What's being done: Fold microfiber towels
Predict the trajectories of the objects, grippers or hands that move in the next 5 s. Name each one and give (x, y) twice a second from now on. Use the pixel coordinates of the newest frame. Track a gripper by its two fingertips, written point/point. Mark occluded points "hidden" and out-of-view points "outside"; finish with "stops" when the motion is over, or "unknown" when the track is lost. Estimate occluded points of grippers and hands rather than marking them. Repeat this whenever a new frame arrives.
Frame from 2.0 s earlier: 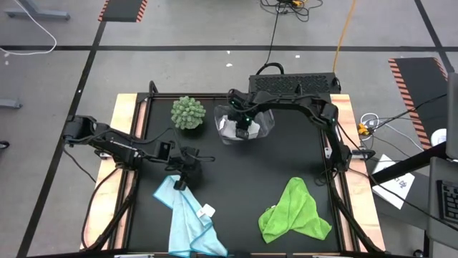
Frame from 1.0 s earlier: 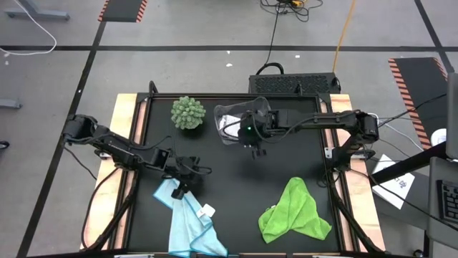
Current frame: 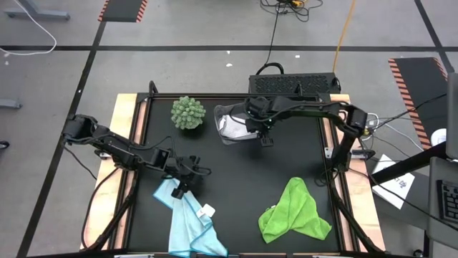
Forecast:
left gripper: (197, 177)/(189, 189) (197, 177)/(189, 189) (197, 177)/(189, 189) (198, 176)/(190, 188) (195, 167)/(189, 180) (192, 158)/(188, 172) (189, 153)/(187, 167) (188, 152)/(186, 166) (188, 153)/(186, 167) stops
right gripper: (259, 128)/(260, 132) (252, 127)/(253, 131) (248, 129)/(248, 134) (243, 132)/(244, 137) (232, 164)/(235, 172) (221, 196)/(226, 207) (213, 212)/(218, 224) (208, 215)/(213, 226) (208, 216)/(212, 226) (208, 215)/(211, 222) (208, 213)/(210, 215)

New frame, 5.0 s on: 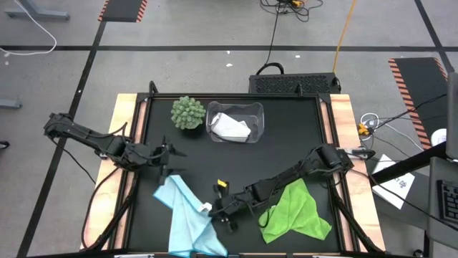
light blue microfiber towel: (189, 218) (195, 214) (205, 209) (210, 207) (215, 206) (215, 207) (215, 207) (215, 208) (215, 208) (215, 203) (217, 178)
left gripper: (188, 156)/(185, 170) (188, 164)/(183, 177) (195, 163)/(191, 176) (195, 168)/(191, 180) (196, 173)/(192, 183) (197, 175)/(193, 184) (197, 176)/(194, 185) (197, 178)/(194, 188) (198, 181)/(195, 189) (196, 179)/(195, 181) (190, 158)/(190, 160)
right gripper: (208, 213)/(210, 215) (214, 186)/(215, 188) (220, 170)/(221, 172) (227, 170)/(228, 172) (233, 171)/(234, 173) (237, 174)/(239, 177) (242, 178)/(244, 180) (244, 180)/(245, 182) (243, 180)/(244, 182) (243, 177)/(244, 179) (244, 158)/(246, 161)

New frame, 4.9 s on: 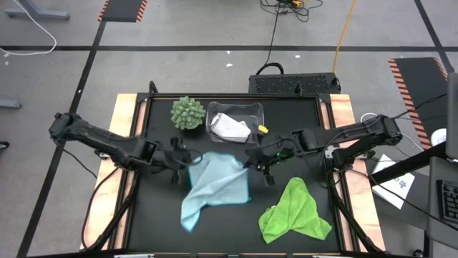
light blue microfiber towel: (215, 185) (224, 150) (223, 135) (222, 129) (221, 138) (222, 156) (221, 147) (220, 139) (221, 144) (223, 167) (223, 177)
left gripper: (191, 163)/(190, 166) (188, 138)/(187, 140) (176, 122)/(175, 124) (166, 112)/(166, 115) (169, 125)/(169, 127) (176, 152)/(175, 154) (171, 141)/(171, 144) (167, 131)/(166, 133) (170, 142)/(169, 144) (176, 179)/(175, 181) (175, 194)/(174, 196)
right gripper: (243, 166)/(244, 168) (252, 130)/(253, 132) (259, 119)/(260, 121) (266, 113)/(266, 116) (265, 129)/(265, 131) (264, 152)/(265, 154) (267, 143)/(267, 145) (270, 134)/(270, 136) (271, 145)/(271, 147) (271, 177)/(272, 179) (273, 190)/(275, 192)

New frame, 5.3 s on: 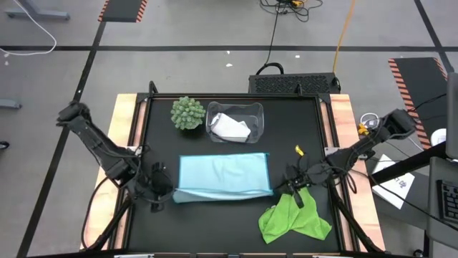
left gripper: (177, 190)/(176, 192) (181, 179)/(180, 181) (185, 168)/(184, 171) (188, 159)/(187, 161) (191, 154)/(190, 156) (192, 153)/(191, 155) (192, 153)/(191, 155) (191, 153)/(190, 156) stops
right gripper: (272, 188)/(273, 191) (270, 178)/(271, 180) (268, 167)/(269, 169) (266, 158)/(267, 161) (265, 157)/(266, 163) (261, 153)/(261, 161) (257, 152)/(255, 160) (256, 153)/(255, 161) (255, 153)/(254, 161) (254, 153)/(255, 157) (255, 153)/(256, 156)

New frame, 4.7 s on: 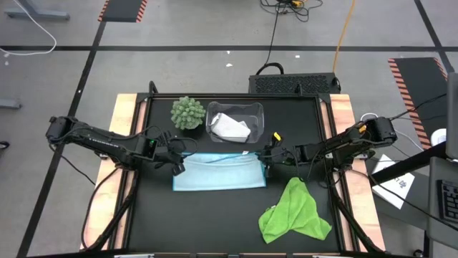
left gripper: (191, 153)/(190, 156) (189, 153)/(188, 159) (188, 153)/(186, 161) (188, 154)/(186, 164) stops
right gripper: (254, 153)/(255, 156) (255, 153)/(256, 156) (256, 153)/(256, 156) (257, 158)/(257, 161) (259, 161)/(259, 165) (260, 153)/(261, 156) (258, 149)/(259, 154) (256, 148)/(258, 152) (259, 149)/(260, 152) (264, 149)/(265, 152) (266, 150)/(268, 154)

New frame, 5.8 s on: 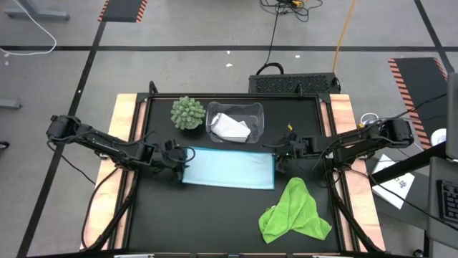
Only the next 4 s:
right gripper: (270, 150)/(272, 156) (266, 158)/(268, 163) (267, 179)/(271, 188) (263, 171)/(266, 187) (273, 161)/(275, 173) (272, 147)/(274, 158) (270, 145)/(272, 156) (264, 147)/(268, 155) (263, 149)/(265, 152)

